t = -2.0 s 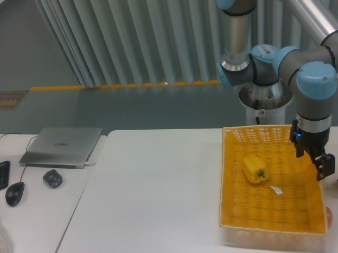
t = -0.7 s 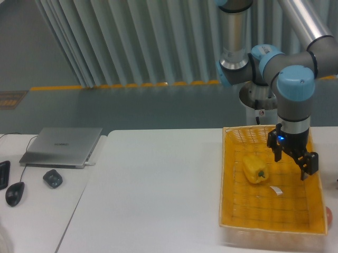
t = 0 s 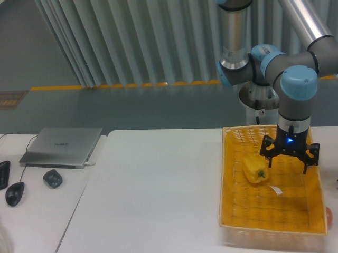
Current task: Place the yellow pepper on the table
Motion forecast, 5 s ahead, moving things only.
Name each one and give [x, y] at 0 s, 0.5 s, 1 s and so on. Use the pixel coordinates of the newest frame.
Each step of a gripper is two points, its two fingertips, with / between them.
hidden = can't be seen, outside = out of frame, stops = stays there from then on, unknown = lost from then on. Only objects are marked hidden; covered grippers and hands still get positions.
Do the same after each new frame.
yellow bell pepper: [255, 169] [255, 169] [255, 169] [255, 169] [255, 169] [256, 169] [257, 168] [271, 157] [307, 151] [336, 159] hidden
gripper: [302, 171]/[271, 166] [295, 159]/[266, 160] [280, 157]/[252, 158] [270, 161]/[242, 161] [269, 163]/[242, 164] [267, 167]/[245, 168] [263, 167]/[250, 167] [274, 156]/[260, 156] [319, 147]/[304, 143] outside outside

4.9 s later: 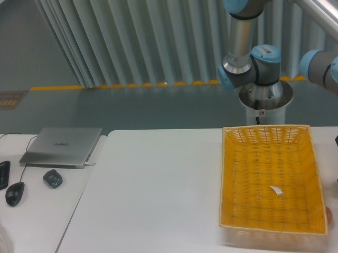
gripper: outside outside outside outside outside outside outside outside outside outside outside/[335, 161]

